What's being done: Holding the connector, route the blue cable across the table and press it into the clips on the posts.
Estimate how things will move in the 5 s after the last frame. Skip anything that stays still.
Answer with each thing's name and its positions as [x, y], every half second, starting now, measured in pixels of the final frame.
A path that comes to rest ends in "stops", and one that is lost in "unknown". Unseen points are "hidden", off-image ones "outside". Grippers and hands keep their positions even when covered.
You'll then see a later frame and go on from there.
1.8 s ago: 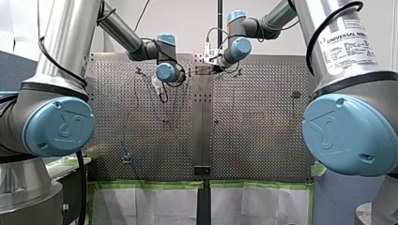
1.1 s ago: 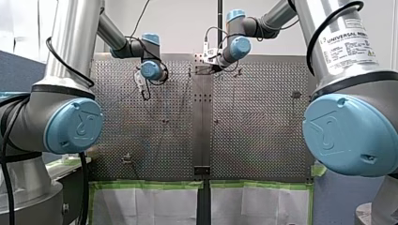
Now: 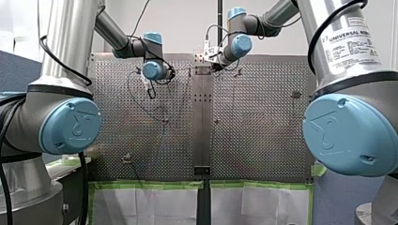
robot's left gripper: [173, 71] [174, 71] [176, 75] [176, 75] [174, 75] [173, 80] [172, 80] [177, 79] [179, 70] [190, 61] [200, 62]
robot's right gripper: [213, 67] [214, 69] [220, 71] [227, 70] [230, 66] [228, 66] [226, 72] stops

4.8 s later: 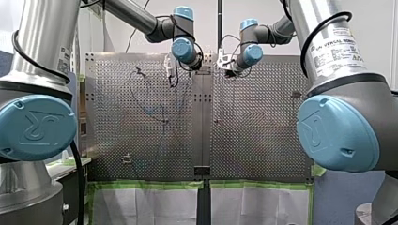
robot's left gripper: [198, 63] [200, 66] [201, 64] [202, 71] [205, 76] [206, 76] [206, 76] [206, 84] [206, 92] [206, 100] [205, 122]
robot's right gripper: [227, 73] [227, 73] [228, 73] [228, 73] [228, 73] [228, 73] [228, 73] [227, 80] [228, 93] [229, 103] [230, 111]

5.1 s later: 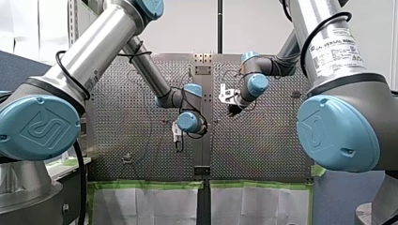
robot's left gripper: [204, 127] [206, 125] [206, 122] [208, 123] [205, 125] [204, 120] [205, 123] [205, 123] [210, 118] [222, 112] [234, 123]
robot's right gripper: [230, 111] [231, 116] [235, 118] [237, 121] [240, 119] [245, 119] [247, 119] [249, 119] [255, 119] [259, 119] [260, 119]

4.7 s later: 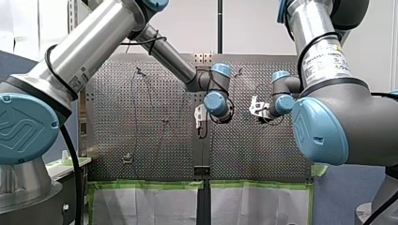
robot's left gripper: [227, 115] [233, 127] [233, 131] [236, 120] [231, 124] [233, 128] [236, 124] [235, 132] [235, 125] [231, 122] [231, 121]

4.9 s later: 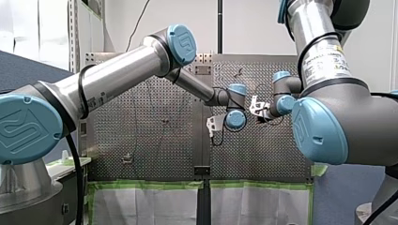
robot's left gripper: [231, 121] [232, 122] [232, 121] [231, 120] [231, 109] [233, 99] [235, 85] [237, 82] [236, 81] [232, 77] [226, 76]
robot's right gripper: [259, 119] [257, 119] [255, 120] [256, 119] [253, 110] [253, 91] [254, 78] [254, 71] stops

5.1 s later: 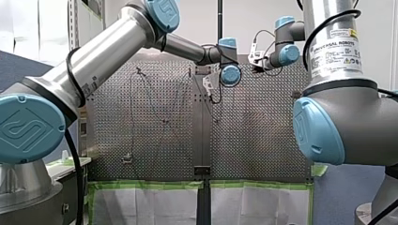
robot's left gripper: [226, 76] [227, 81] [230, 81] [231, 83] [233, 83] [232, 73] [220, 63] [219, 52] [213, 46] [212, 55] [211, 65]

